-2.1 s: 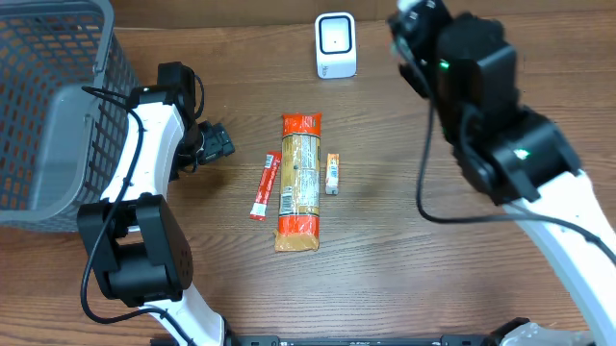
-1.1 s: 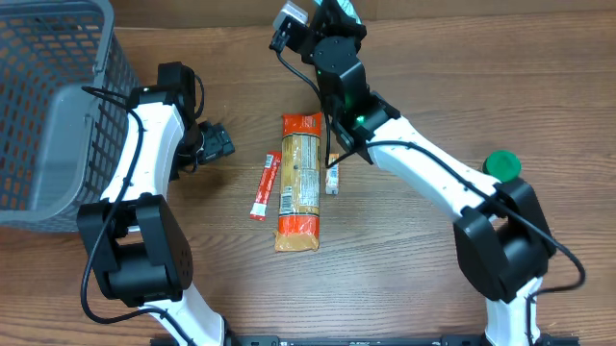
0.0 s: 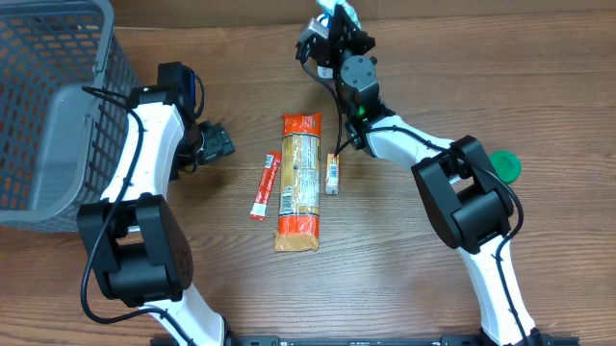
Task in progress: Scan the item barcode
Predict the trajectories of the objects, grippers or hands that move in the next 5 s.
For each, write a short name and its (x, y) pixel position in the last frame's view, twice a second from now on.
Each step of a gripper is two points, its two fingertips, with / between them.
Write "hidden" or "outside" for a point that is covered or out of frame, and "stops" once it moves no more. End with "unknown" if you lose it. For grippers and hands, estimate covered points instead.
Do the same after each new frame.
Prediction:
teal packet: (338, 14) (329, 12) (330, 14) (331, 16) (337, 12) (361, 5) (394, 8) (412, 34) (416, 90) (421, 146) (424, 190)
robot's right gripper: (338, 10)/(338, 9) (328, 6)/(328, 5) (335, 12)/(335, 12) (333, 16)/(334, 16) (332, 20)/(333, 19) outside outside (430, 39)/(431, 38) (445, 141)/(446, 141) (443, 162)/(444, 161) (425, 158)/(449, 153)

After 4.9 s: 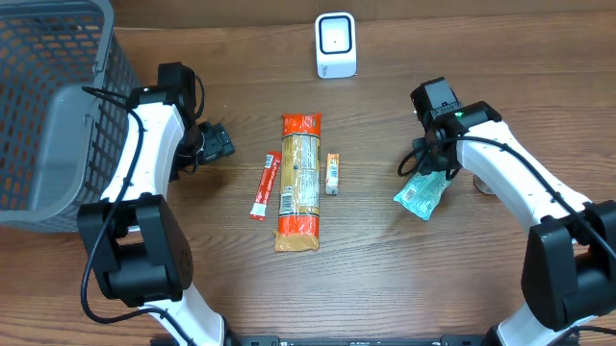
teal packet: (424, 190) (424, 191) (423, 191) (424, 191) (424, 194) (433, 197) (442, 199) (458, 194) (478, 194) stops
jar with green lid: (500, 171) hidden hidden (500, 171) (500, 171) (500, 171) (500, 171) (500, 171) (517, 167) stops
robot's right gripper: (428, 162)/(452, 156) (419, 168)/(425, 169) (433, 175)/(440, 176) (429, 177)/(443, 178) (426, 186)/(458, 186) (390, 164)/(412, 165) (407, 195)/(422, 195) (425, 192)/(443, 192) (441, 192)/(465, 193) (360, 164)/(388, 166) (319, 171)/(350, 167)

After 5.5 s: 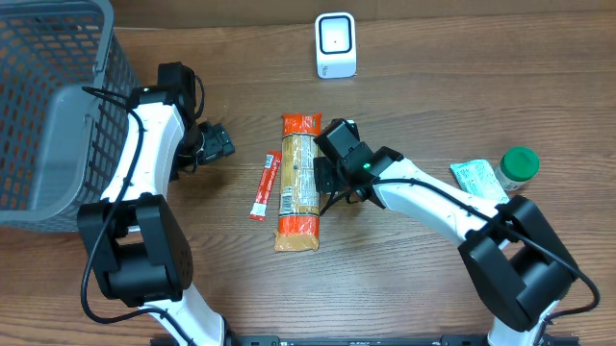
robot's right gripper: (320, 175)/(347, 171) (333, 179)/(339, 178) (380, 182)/(387, 181) (400, 198)/(412, 196) (388, 200)/(406, 197) (390, 195)/(415, 193) (396, 188)/(414, 187) (396, 193)/(410, 192) (400, 192)/(411, 191) stops

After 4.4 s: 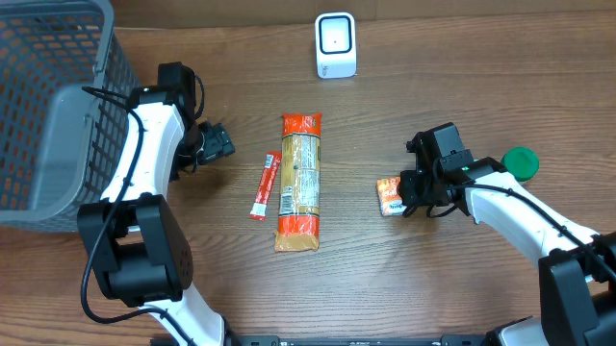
small orange tissue pack: (392, 196) (392, 196) (393, 199) (393, 200) (394, 194) (394, 185) (395, 183) (395, 183) (401, 182) (431, 157) (423, 58)
robot's right gripper: (400, 192)/(411, 191) (400, 195)/(411, 194) (402, 200)/(411, 199) (405, 200)/(405, 200) (400, 193)/(400, 193) (402, 183)/(402, 183) (407, 185)/(407, 185) (408, 186)/(408, 186) (410, 183)/(410, 183) (441, 173)/(441, 173) (447, 54)/(447, 54)

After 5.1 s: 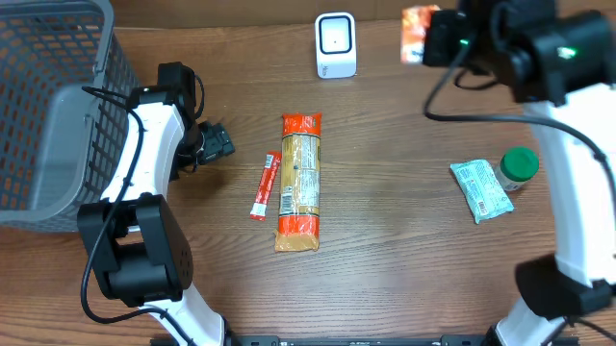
small orange tissue pack: (420, 35) (369, 4) hidden hidden hidden hidden hidden (476, 94) (461, 194) hidden hidden
robot's right gripper: (432, 36)/(432, 36) (372, 21)/(372, 21) (357, 15)/(357, 15) (354, 23)/(354, 23) (339, 26)/(339, 26) (353, 47)/(353, 47) (450, 45)/(450, 45) (493, 103)/(493, 103) (469, 186)/(469, 186) (468, 180)/(468, 180) (477, 176)/(477, 176)

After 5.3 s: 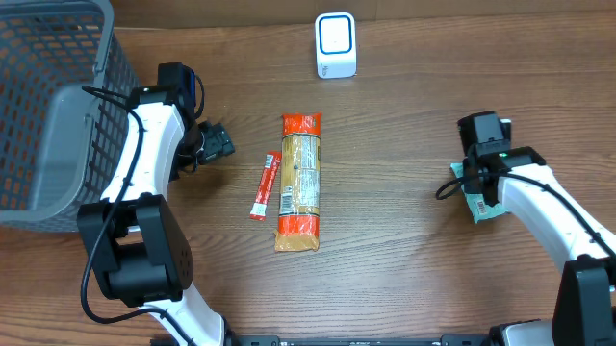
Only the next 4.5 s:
robot's right gripper: (499, 176)/(499, 176) (495, 177)/(495, 177) (470, 170)/(502, 169) (411, 152)/(438, 158) (343, 180)/(371, 181) (291, 211)/(323, 203) (306, 216)/(333, 209) (301, 223)/(329, 214) (324, 220)/(353, 212) (297, 197)/(323, 192)

